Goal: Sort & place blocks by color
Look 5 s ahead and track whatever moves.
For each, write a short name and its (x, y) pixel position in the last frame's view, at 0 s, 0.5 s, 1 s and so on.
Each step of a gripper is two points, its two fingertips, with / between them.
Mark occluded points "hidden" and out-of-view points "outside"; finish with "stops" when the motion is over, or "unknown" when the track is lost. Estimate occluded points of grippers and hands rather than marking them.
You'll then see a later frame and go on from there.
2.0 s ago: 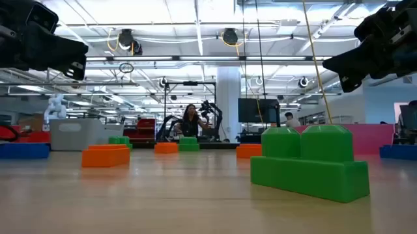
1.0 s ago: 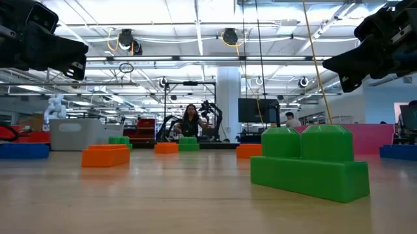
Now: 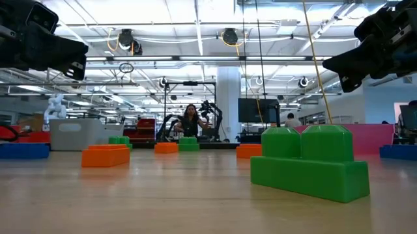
robot's left gripper: (86, 49)/(82, 47) (86, 49)/(82, 47) (88, 49)/(85, 48) (101, 58)/(99, 56) (102, 57)/(100, 55) (102, 44)/(100, 41) (108, 43)/(107, 41) (144, 16)/(144, 11) (188, 30)/(195, 27) (192, 37)/(199, 37) (192, 37)/(199, 37)
robot's right gripper: (327, 72)/(327, 72) (321, 74)/(321, 74) (322, 79)/(322, 79) (319, 69)/(319, 69) (320, 78)/(317, 79) (319, 78)/(315, 81) (315, 71)/(314, 75) (300, 55)/(303, 57) (312, 71)/(313, 71) (385, 105)/(389, 101) (385, 118)/(394, 114)

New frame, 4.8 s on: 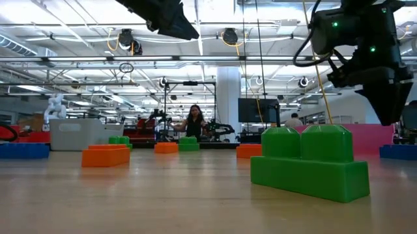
blue block: (405, 152) (405, 152) (406, 152) (406, 152) (404, 152) (382, 139) (360, 112) (407, 29) hidden hidden hidden
robot's right gripper: (389, 118)/(397, 113) (386, 125)/(397, 120) (405, 149)/outside (403, 152)/(412, 147) (404, 151)/(411, 148) (401, 152)/(406, 149) (362, 108)/(360, 109) outside outside outside (327, 68)/(320, 82)

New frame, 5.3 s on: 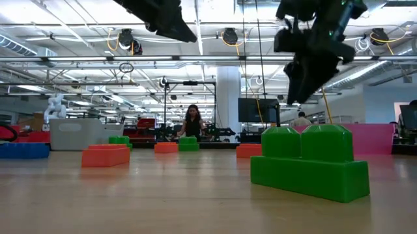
green block: hidden hidden hidden hidden (284, 100) (307, 112) (326, 122) hidden hidden hidden hidden
robot's left gripper: (190, 41)/(196, 41) (180, 38)/(184, 38) (176, 41)/(180, 41) (176, 40)/(181, 40) (176, 40)/(181, 40) (177, 40)/(181, 40) (177, 39)/(182, 39) (176, 40)/(181, 40) (156, 64)/(166, 63) (153, 67)/(161, 55) (148, 107)/(164, 100)
robot's right gripper: (301, 100)/(292, 101) (309, 127)/(296, 124) (310, 142)/(296, 138) (308, 148)/(302, 146) (294, 96)/(292, 93) (326, 109)/(327, 108) (325, 114)/(326, 112) (297, 96)/(301, 94) (266, 56)/(270, 59) (268, 58)/(271, 59) (272, 51)/(275, 53)

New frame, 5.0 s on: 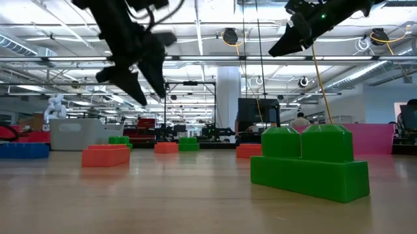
orange block: (166, 148) (166, 148) (166, 148) (167, 148) (173, 146) (173, 146) (173, 146) (168, 139) (149, 105) (101, 83) hidden
robot's left gripper: (148, 107)/(164, 100) (158, 116)/(171, 118) (160, 129)/(174, 129) (162, 145)/(177, 145) (160, 150)/(173, 153) (169, 133)/(183, 134) (170, 141)/(184, 142) (167, 146)/(173, 147) (146, 104)/(149, 106) (98, 84)/(102, 87) (84, 101)/(92, 109)

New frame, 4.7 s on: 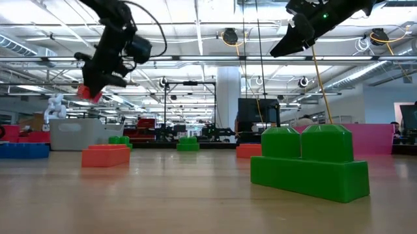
green block: (188, 144) (188, 144) (188, 144) (188, 144) (188, 144) (188, 144) (188, 144) (195, 129) (212, 91) (229, 53) (244, 33)
robot's left gripper: (88, 95)/(91, 98) (85, 100)/(97, 110) (131, 96)/(143, 99) (163, 104)/(174, 102) (175, 120)/(187, 117) (174, 132)/(185, 132) (176, 140)/(187, 141) (180, 144)/(191, 145) (188, 140)/(193, 141) (220, 68)/(224, 66) (245, 31)/(249, 26)
robot's right gripper: (273, 51)/(276, 53) (273, 51)/(275, 52) (273, 51)/(276, 53) (272, 49)/(275, 51) (271, 43)/(274, 45) (271, 36)/(274, 37) (270, 36)/(273, 38) (269, 36)/(272, 38) (269, 36)/(272, 38) (261, 27)/(261, 32) (263, 4)/(259, 15)

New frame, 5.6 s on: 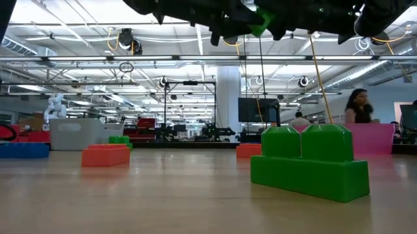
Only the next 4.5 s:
green block: (260, 21) (260, 29) (287, 65) (317, 122) hidden hidden hidden hidden hidden hidden
green block: (120, 144) (120, 144) (120, 144) (120, 144) (120, 144) (120, 144) (120, 144) (124, 142) (150, 129) (217, 75)
robot's left gripper: (259, 28)/(262, 22) (258, 27)/(263, 19) (198, 57)/(205, 57) (165, 74)/(170, 77) (135, 95)/(140, 99) (119, 113)/(131, 119) (111, 134)/(126, 144) (120, 147)/(129, 153) (160, 130)/(165, 131) (235, 70)/(240, 68)
robot's right gripper: (256, 2)/(252, 13) (254, 7)/(252, 12) (277, 59)/(280, 56) (295, 78)/(301, 75) (287, 72)/(296, 69) (270, 50)/(276, 52) (269, 44)/(275, 46) (269, 43)/(275, 46) (266, 36)/(270, 41) (266, 27)/(266, 34)

